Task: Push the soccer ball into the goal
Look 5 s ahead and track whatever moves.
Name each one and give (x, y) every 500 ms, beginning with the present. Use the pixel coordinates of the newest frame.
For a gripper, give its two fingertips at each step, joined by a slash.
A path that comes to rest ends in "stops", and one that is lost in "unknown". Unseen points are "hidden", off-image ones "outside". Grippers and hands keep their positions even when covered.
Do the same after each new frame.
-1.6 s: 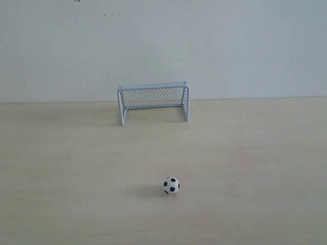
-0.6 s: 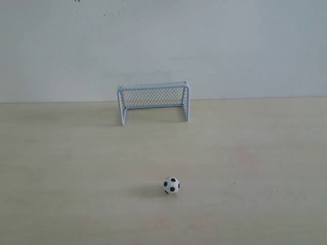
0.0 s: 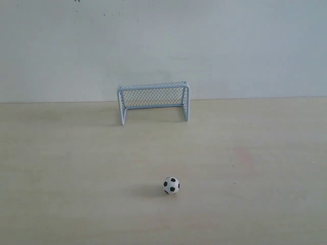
black and white soccer ball: (172, 186) (172, 186) (172, 186) (172, 186) (172, 186) (162, 165) (152, 145) (143, 125) (132, 118) (136, 126) (139, 135)
robot's right gripper: outside (313, 120)/(313, 120) (224, 160)/(224, 160) (187, 200)/(187, 200) (178, 215)/(178, 215) (176, 202)/(176, 202) (176, 202)/(176, 201) (158, 106)/(158, 106) (204, 136)/(204, 136) (244, 69)/(244, 69) outside

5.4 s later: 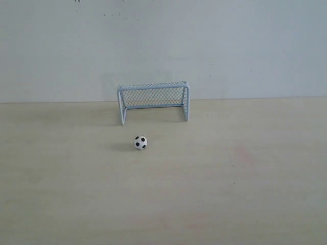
black and white soccer ball: (141, 142) (139, 155) (136, 170) (129, 191) (114, 217) (98, 243) hidden hidden hidden hidden hidden

